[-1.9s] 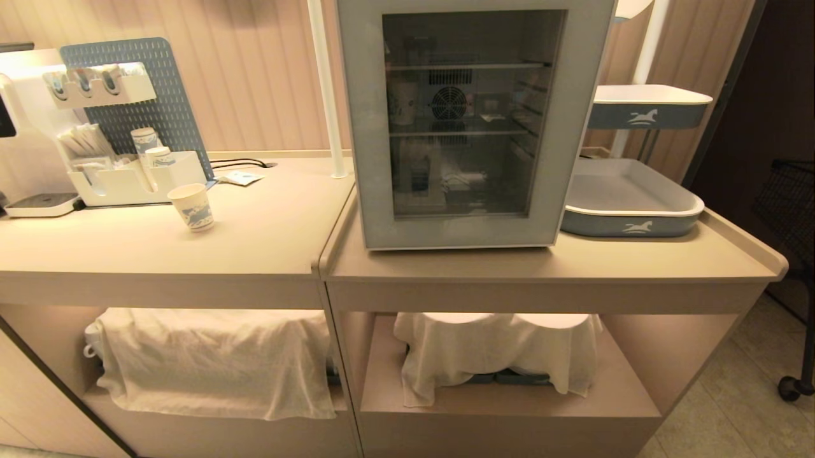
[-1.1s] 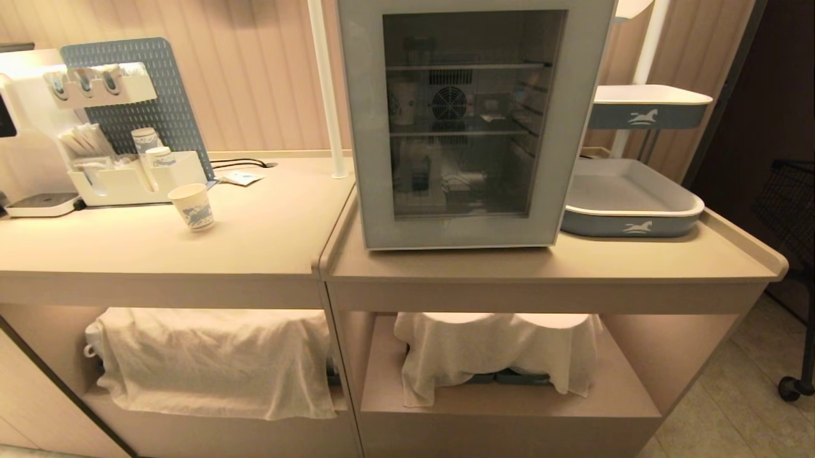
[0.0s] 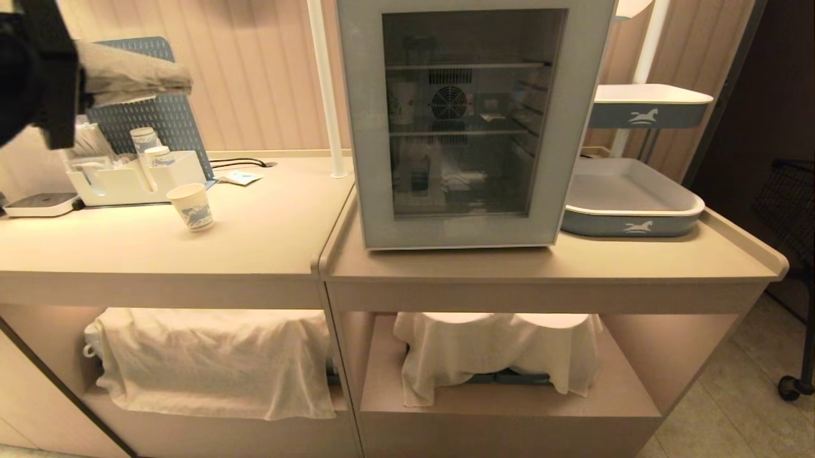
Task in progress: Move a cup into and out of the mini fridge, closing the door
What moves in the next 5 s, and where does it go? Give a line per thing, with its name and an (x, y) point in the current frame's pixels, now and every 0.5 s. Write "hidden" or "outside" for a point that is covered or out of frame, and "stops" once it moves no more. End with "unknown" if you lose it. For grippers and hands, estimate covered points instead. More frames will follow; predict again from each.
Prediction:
robot's left gripper: (155, 63) (251, 112) (300, 122) (330, 135) (330, 130) (342, 118) (356, 118) (348, 126) (331, 120) (329, 110) (337, 117)

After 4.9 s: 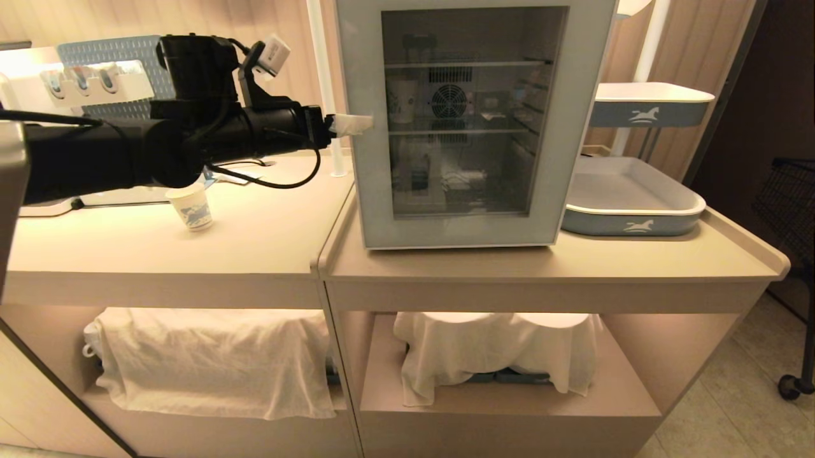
robot's left gripper: (336, 115) (339, 123) (348, 127) (352, 123) (354, 115) (358, 114) (351, 120) (328, 113) (321, 123) (324, 124) (338, 114)

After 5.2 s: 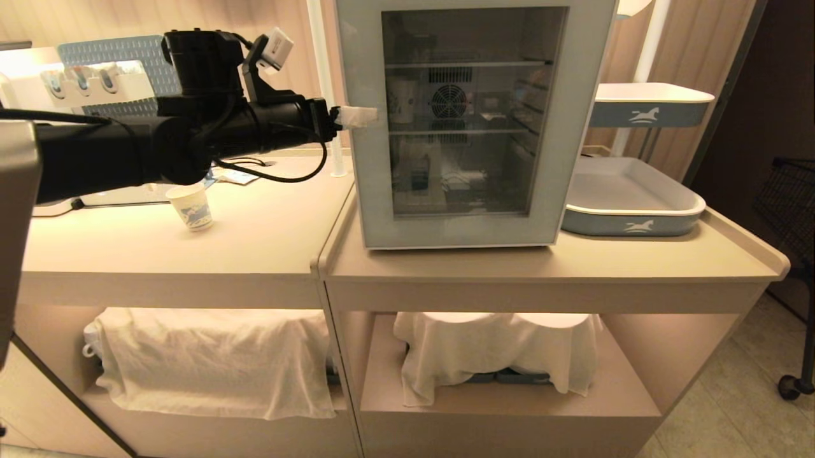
mini fridge glass door: (469, 120) (469, 120) (469, 120) (469, 120) (470, 120) (472, 120) (474, 120) (474, 124) (474, 134) (474, 138) (475, 142)
robot's left gripper: (343, 108) (353, 107) (358, 107) (363, 114) (371, 119) (382, 112) (384, 113) (378, 118) (352, 134) (276, 143) (262, 147)

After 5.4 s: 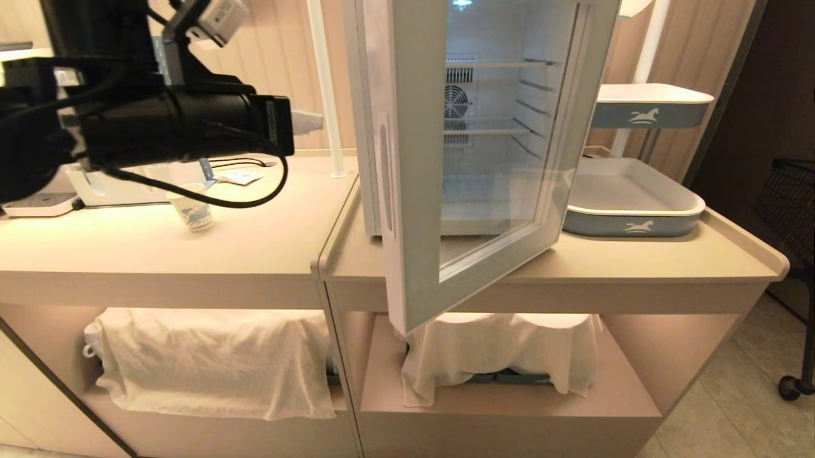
mini fridge glass door: (475, 145) (476, 145) (508, 155) (605, 178) (653, 172) (697, 165) (699, 163) (697, 165) (697, 165) (701, 163) (717, 161)
robot's left gripper: (304, 111) (364, 144) (418, 153) (549, 137) (427, 141) (171, 227) outside outside stops

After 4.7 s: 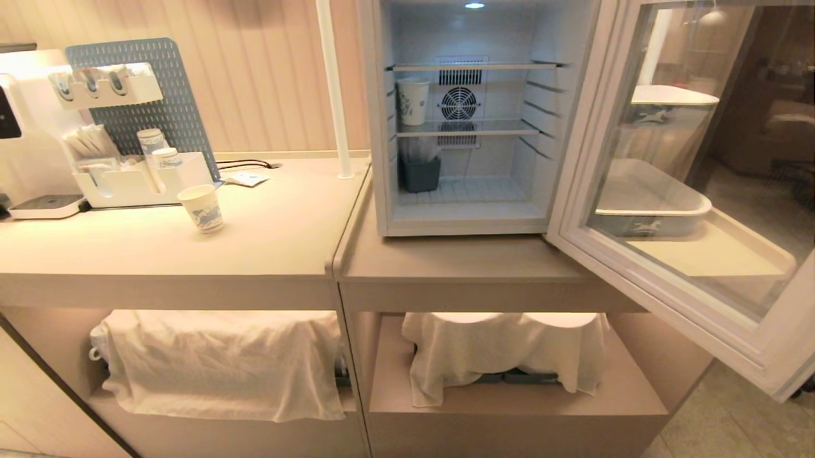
mini fridge glass door: (704, 162) (728, 160) (752, 158) (771, 166) (786, 181) (801, 206) (811, 228) hidden hidden hidden hidden

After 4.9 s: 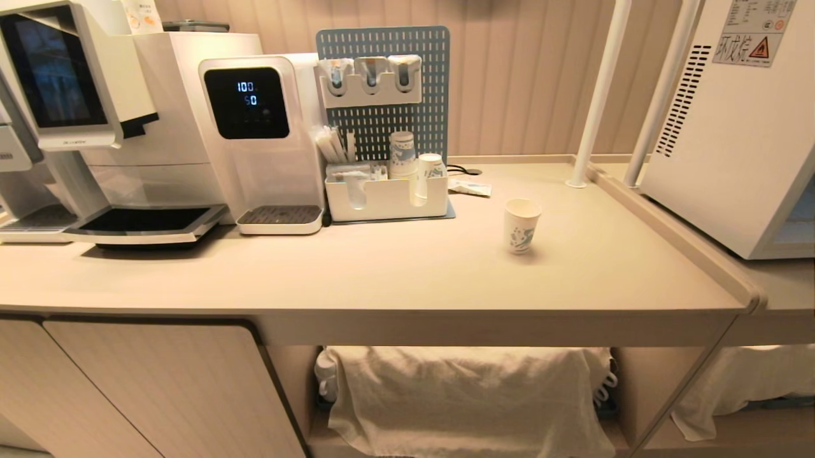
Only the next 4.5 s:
robot's right gripper: outside outside outside (689, 229) (608, 265) (559, 248) (549, 250) (555, 250) (541, 241) (529, 233)

